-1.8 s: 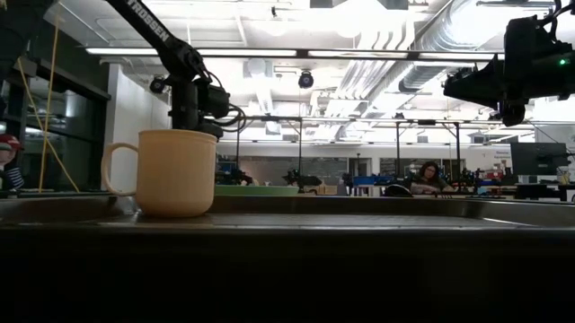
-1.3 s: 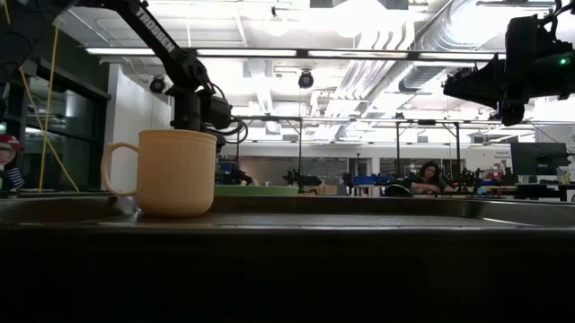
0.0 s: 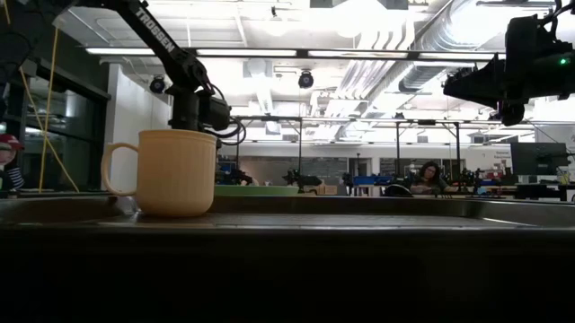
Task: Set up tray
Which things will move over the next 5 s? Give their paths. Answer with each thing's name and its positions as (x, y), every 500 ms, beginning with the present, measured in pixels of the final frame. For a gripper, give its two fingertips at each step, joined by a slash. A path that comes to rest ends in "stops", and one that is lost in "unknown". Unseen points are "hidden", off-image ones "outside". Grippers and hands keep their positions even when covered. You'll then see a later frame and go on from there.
green plate: (251, 192) (251, 192) (251, 192) (252, 191) (261, 184) (264, 164) (266, 146) (270, 124) (282, 73) (296, 23) (301, 13)
robot's left gripper: (181, 188)/(191, 186) (180, 192)/(190, 190) (184, 197)/(191, 196) (193, 196)/(194, 196) (214, 181)/(214, 181) (222, 153)/(222, 153) (225, 146)/(225, 146) (233, 138)/(233, 138) (243, 104)/(243, 104) (245, 78)/(245, 78) (241, 55)/(241, 55)

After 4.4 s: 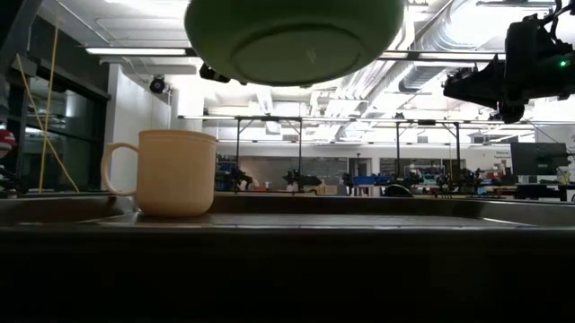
green plate: (295, 25) (300, 15) (307, 15) (322, 53) (338, 88) (334, 128) (318, 176) (314, 190) stops
robot's left gripper: (246, 82)/(246, 82) (243, 57)/(243, 56) (249, 69)/(249, 69) (250, 108)/(250, 108) (266, 140)/(266, 139) (267, 160)/(267, 160) (263, 171)/(263, 171) (260, 190)/(260, 190) (260, 194)/(260, 194) stops

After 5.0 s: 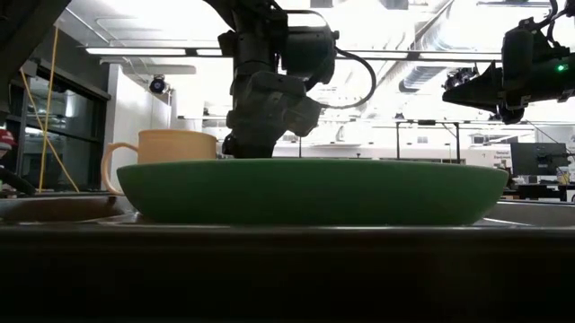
robot's left gripper: (258, 196)/(261, 193) (271, 183)/(274, 180) (278, 151)/(281, 148) (282, 111)/(283, 107) (254, 81)/(254, 78) (237, 30)/(236, 22) outside outside outside outside outside

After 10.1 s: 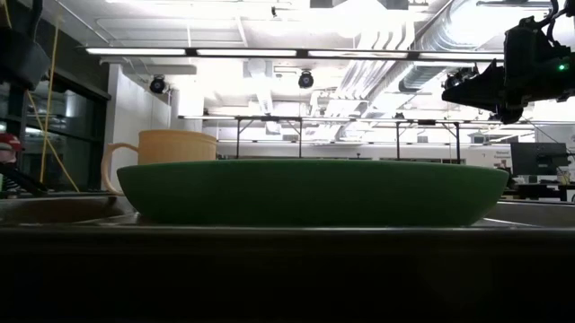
white bowl: hidden hidden hidden hidden hidden hidden (3, 59) (4, 7) hidden hidden hidden

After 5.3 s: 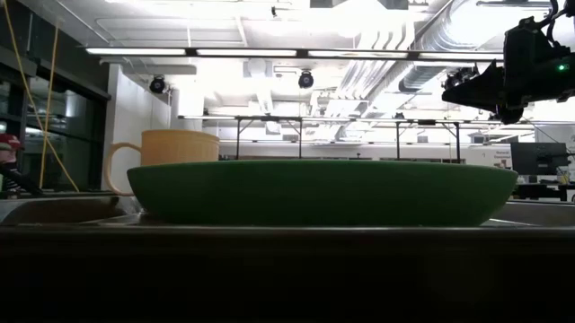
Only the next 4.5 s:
white bowl: hidden hidden hidden hidden hidden (268, 2) (267, 3) (272, 11) (289, 32) (302, 50)
robot's left gripper: outside outside outside outside outside outside (239, 15)/(239, 14) (247, 35)/(247, 35) (266, 71)/(266, 71) (269, 113)/(269, 113)

